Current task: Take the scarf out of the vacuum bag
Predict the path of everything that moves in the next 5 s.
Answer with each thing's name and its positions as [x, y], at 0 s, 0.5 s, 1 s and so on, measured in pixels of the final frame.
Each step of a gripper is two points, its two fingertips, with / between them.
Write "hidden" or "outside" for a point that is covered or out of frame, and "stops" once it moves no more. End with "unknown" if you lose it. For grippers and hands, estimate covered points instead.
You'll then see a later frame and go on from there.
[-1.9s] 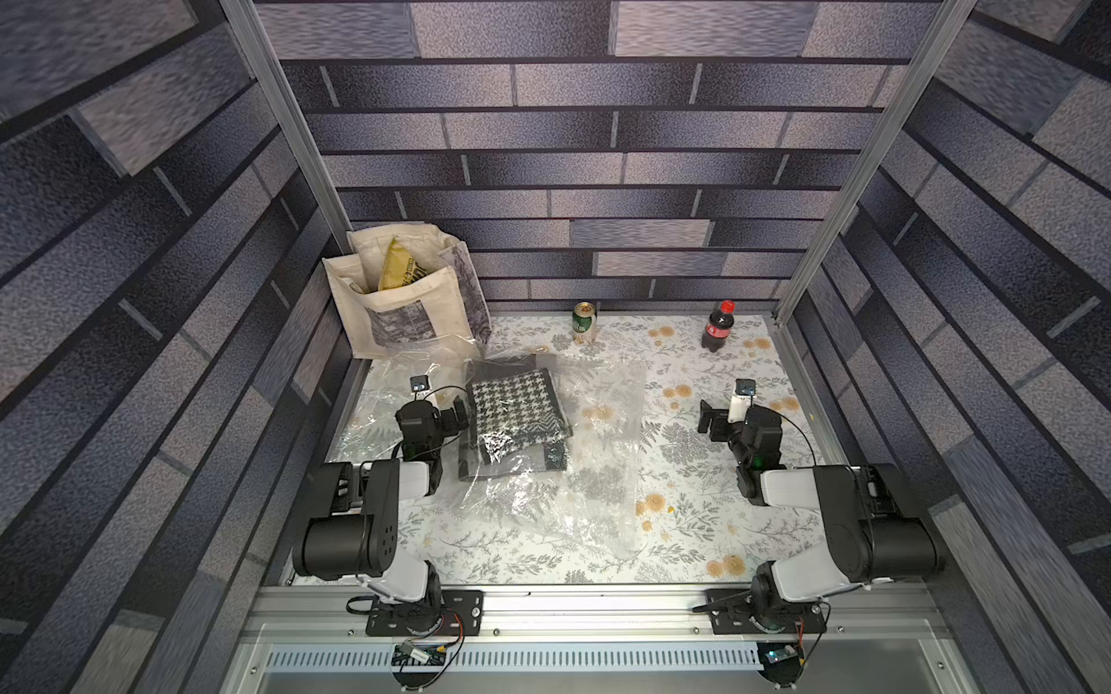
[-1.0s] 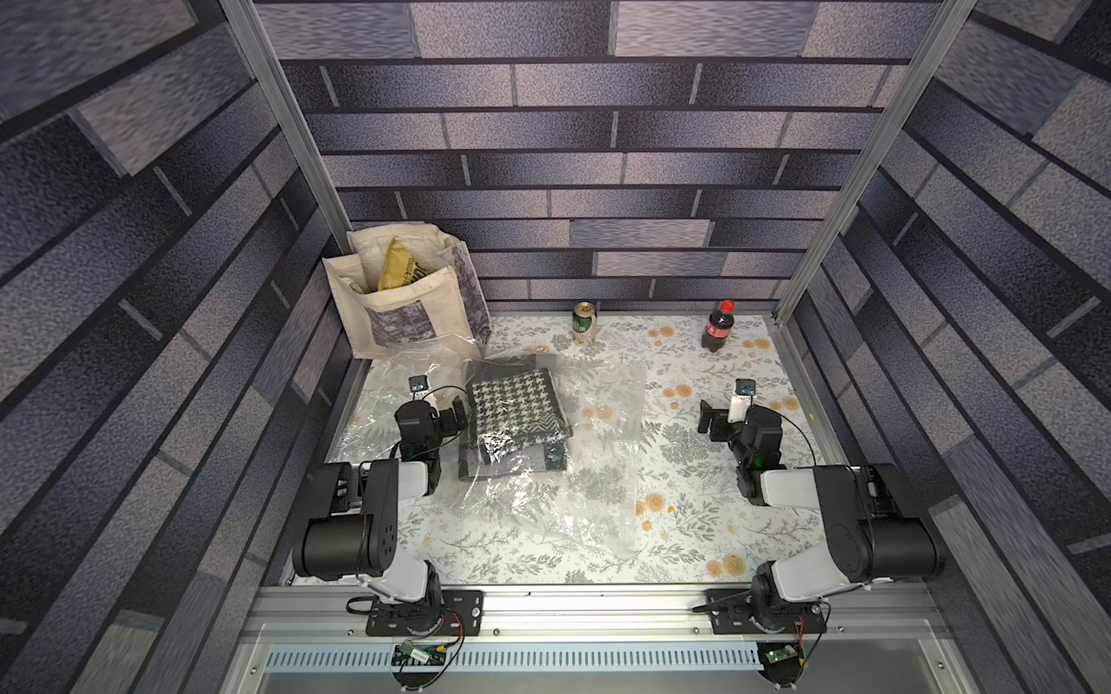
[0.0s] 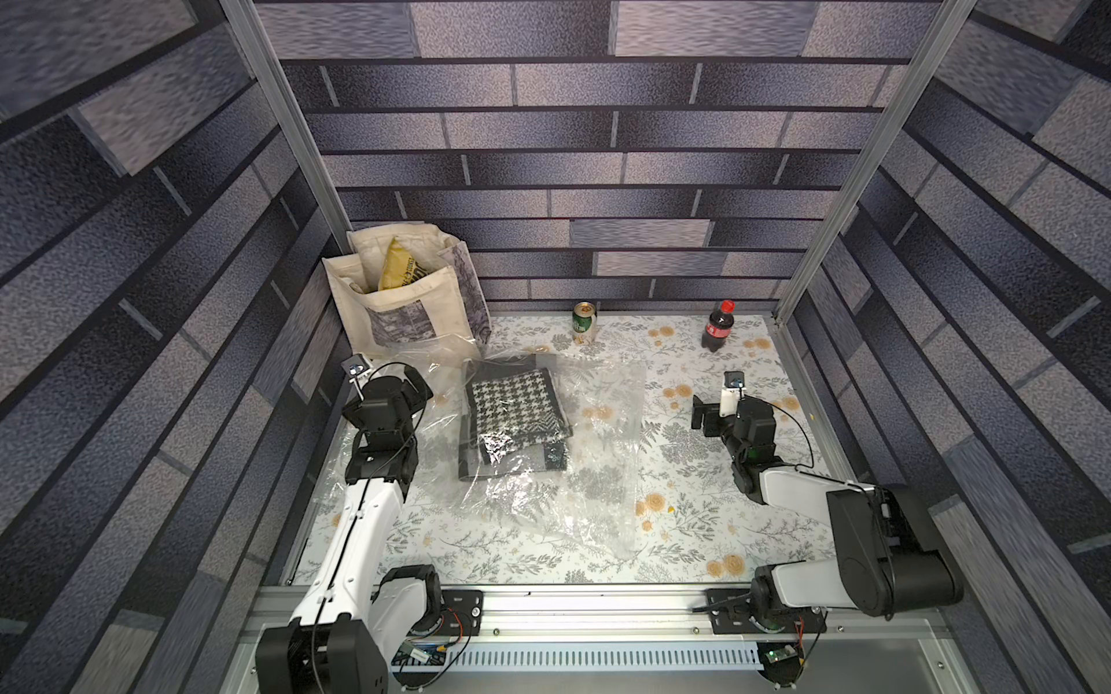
left gripper: [411, 368]/[427, 394] [477, 348]/[487, 379] [571, 354]/[569, 387] [618, 389]/[611, 420] [614, 387]/[609, 418] [612, 390]/[607, 421] [607, 389]/[602, 422] [604, 390]/[599, 422] [618, 406]/[612, 437] [629, 413]/[622, 444] [641, 407]/[630, 439]
right gripper: [696, 397]/[693, 425] [690, 378]/[688, 402] [675, 404]/[682, 422] [661, 427]/[668, 435] [644, 413]/[658, 429] [636, 412]/[651, 427] [627, 409]/[643, 423] [626, 405]/[634, 412] [622, 397]/[627, 402] [614, 385]/[620, 390] [614, 382]/[620, 387]

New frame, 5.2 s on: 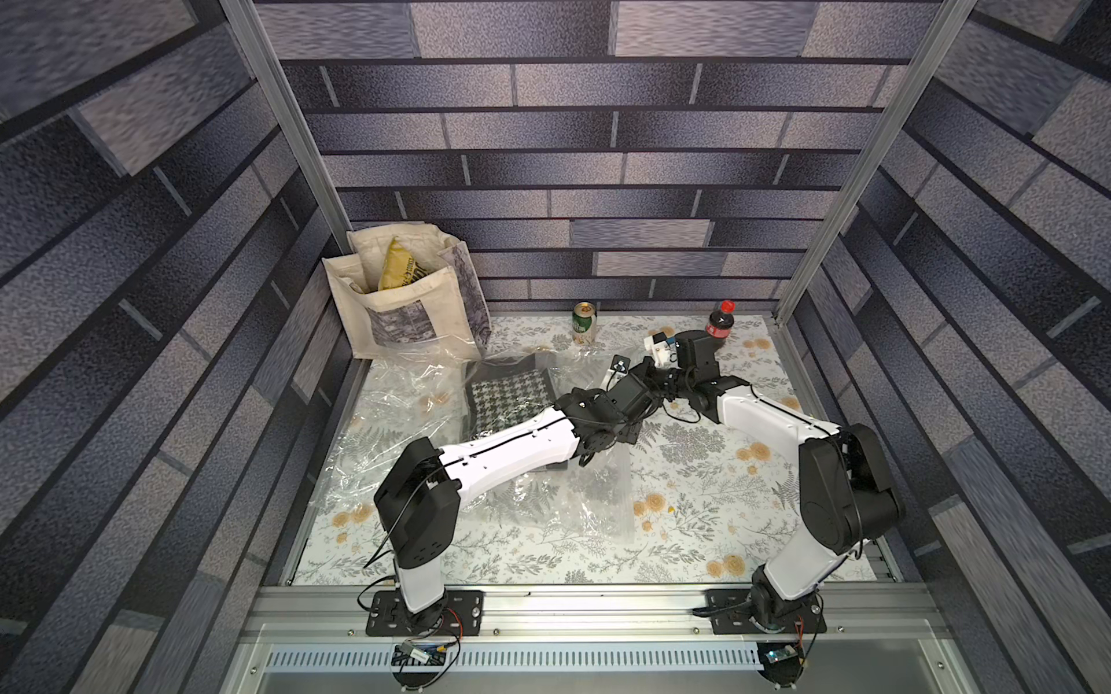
left gripper: [646, 404]/[634, 437] [657, 402]/[643, 433] [664, 397]/[648, 428] [657, 395]/[643, 424] [648, 395]/[636, 423] [632, 402]/[624, 425] [607, 411]/[604, 425] [579, 410]/[578, 423] stops
right gripper: [614, 380]/[620, 385] [615, 380]/[620, 385] [621, 380]/[627, 385] [621, 380]/[626, 385] [620, 379]/[626, 386] [623, 375]/[635, 391] [627, 370]/[646, 398] [617, 370]/[635, 398] [597, 372]/[617, 396] [588, 386]/[608, 409] [577, 398]/[589, 417]

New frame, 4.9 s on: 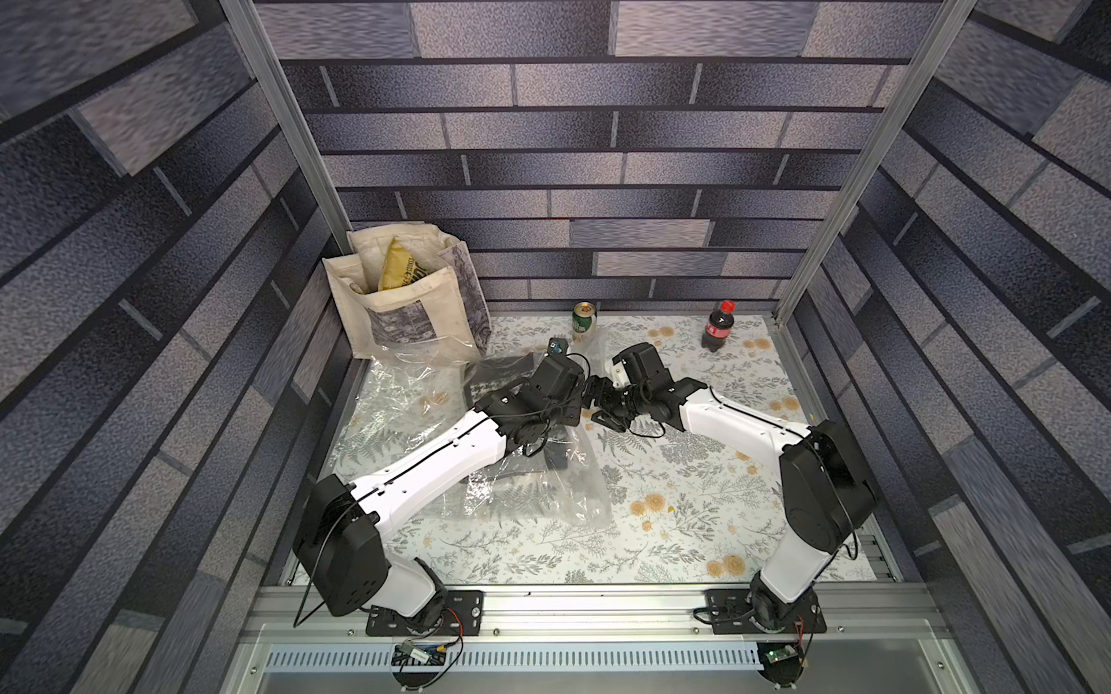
grey checked scarf: [512, 418] [512, 418] [512, 418] [512, 418] [512, 418] [512, 418] [512, 420] [511, 426] [516, 434] [523, 439] [524, 439]
left gripper: [578, 413]/[576, 425] [581, 409]/[579, 422] [588, 401]/[586, 413] [595, 390]/[593, 402] [594, 386]/[592, 399] [591, 384]/[589, 396] [573, 378]/[572, 390] [543, 366]/[543, 378] [539, 370]/[539, 382] [555, 371]/[553, 384] [568, 375]/[567, 387]
right gripper: [578, 394]/[592, 418] [575, 408]/[582, 417] [577, 414]/[582, 420] [578, 415]/[583, 421] [578, 412]/[583, 419] [578, 413]/[583, 418] [585, 415]/[590, 420] [597, 419]/[601, 424] [618, 425]/[624, 430] [618, 421]/[639, 432] [610, 438]/[634, 452]

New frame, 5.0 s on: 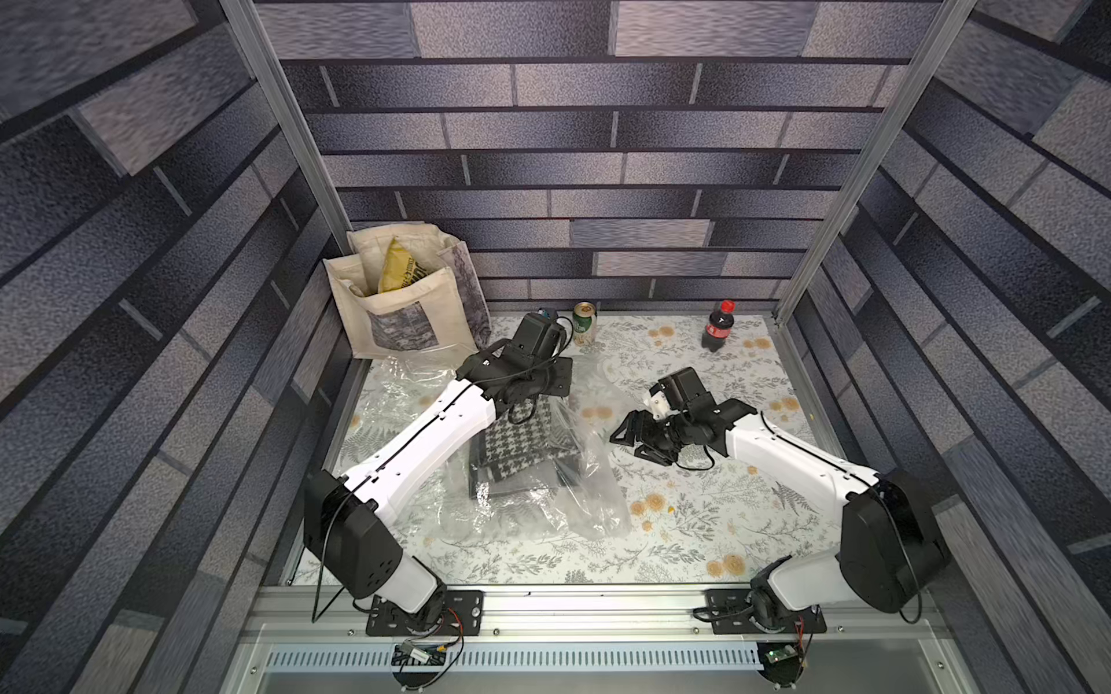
left gripper: [569, 375]/[568, 387] [575, 376]/[573, 389] [567, 368]/[566, 380] [560, 362]/[558, 374] [567, 361]/[565, 373] [588, 366]/[584, 378] [605, 354]/[602, 366] [611, 369]/[608, 381] [601, 387]/[598, 399] stops
right gripper: [609, 439]/[634, 453] [611, 442]/[629, 453] [629, 455]/[636, 461] [642, 452]/[645, 465] [628, 439]/[638, 456] [626, 424]/[640, 442] [622, 430]/[633, 453] [614, 443]/[626, 464] [598, 443]/[612, 458] [588, 436]/[601, 449] [580, 430]/[590, 442]

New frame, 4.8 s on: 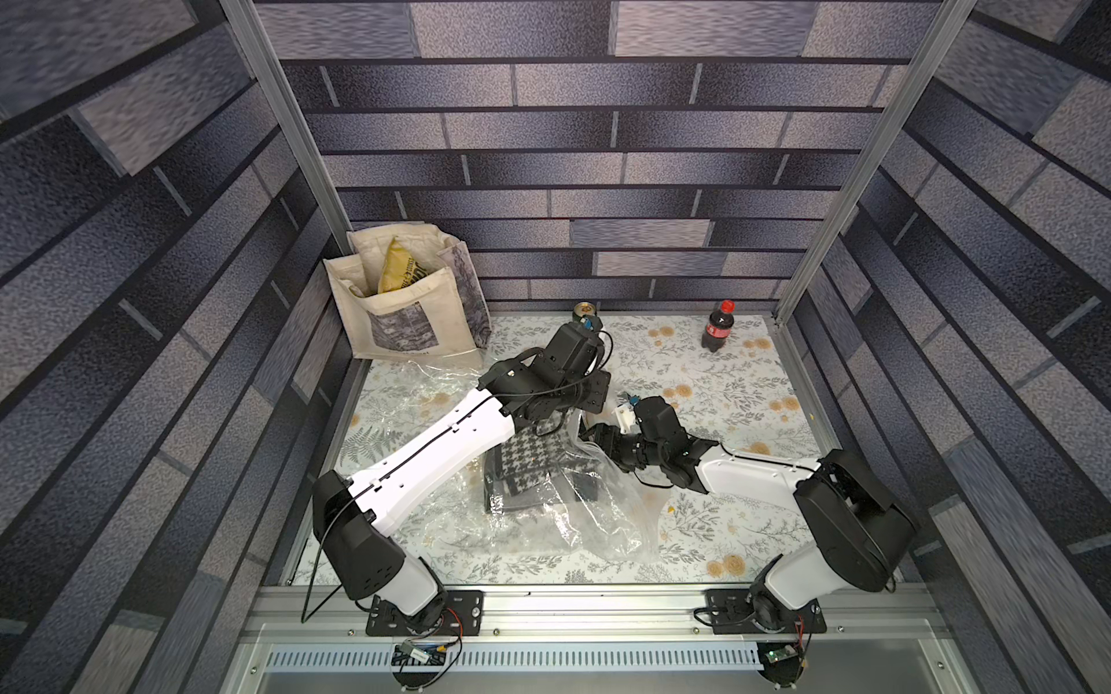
houndstooth scarf: [542, 448] [545, 447] [556, 443] [567, 439] [581, 434] [614, 426] [655, 404] [711, 394] [712, 387] [703, 391] [706, 401]
left gripper: [606, 390]/[602, 403] [605, 392]/[602, 404] [599, 389]/[596, 401] [593, 386]/[591, 398] [588, 383]/[586, 395] [584, 381]/[582, 393] [580, 380]/[579, 392] [565, 380]/[564, 392] stops
right gripper: [581, 432]/[594, 444] [579, 428]/[588, 439] [589, 426]/[596, 436] [598, 424]/[604, 433] [609, 421]/[615, 430] [636, 416]/[642, 426] [676, 400]/[681, 410] [722, 388]/[725, 397] [721, 373]/[725, 381] [719, 375]/[724, 382] [726, 390]/[735, 414]

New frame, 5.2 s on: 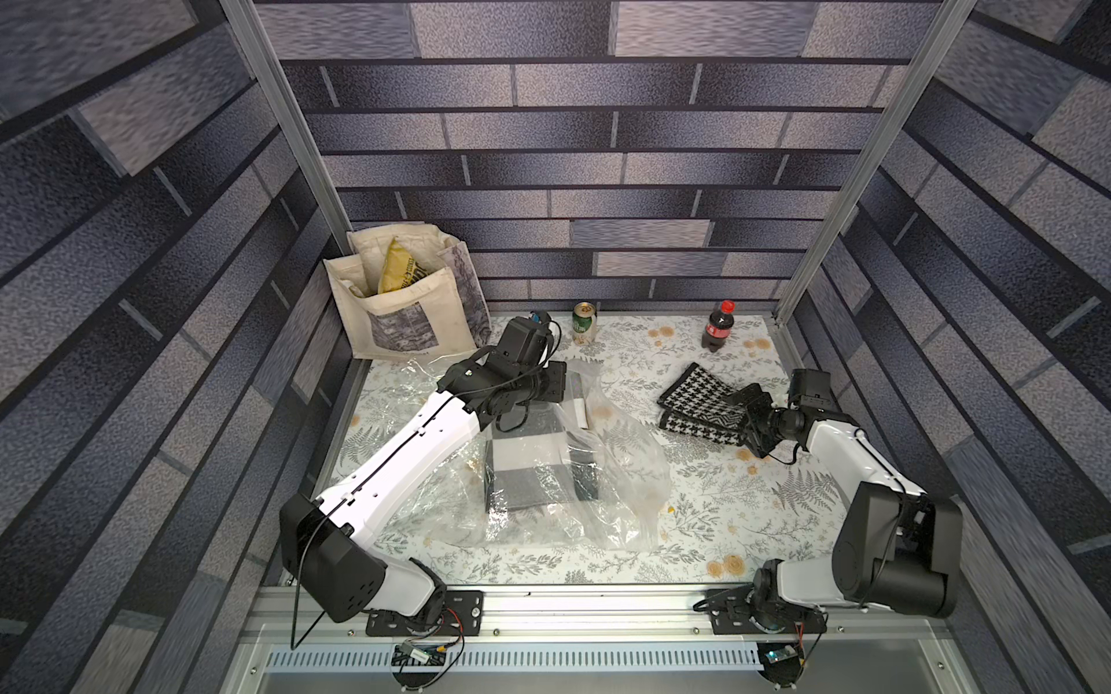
left gripper: [564, 380]/[562, 392] [566, 380]/[564, 392] [566, 380]/[564, 392] [567, 379]/[565, 391] [572, 381]/[571, 393] [597, 386]/[594, 398] [617, 381]/[614, 393] [617, 381]/[613, 393] [611, 393]/[608, 405] stops
right gripper: [729, 397]/[741, 429] [738, 416]/[738, 446] [712, 413]/[725, 444] [724, 391]/[737, 426] [730, 385]/[743, 420] [705, 396]/[724, 427] [659, 425]/[683, 446] [626, 444]/[648, 460] [604, 444]/[621, 460] [593, 438]/[604, 452] [584, 440]/[599, 453]

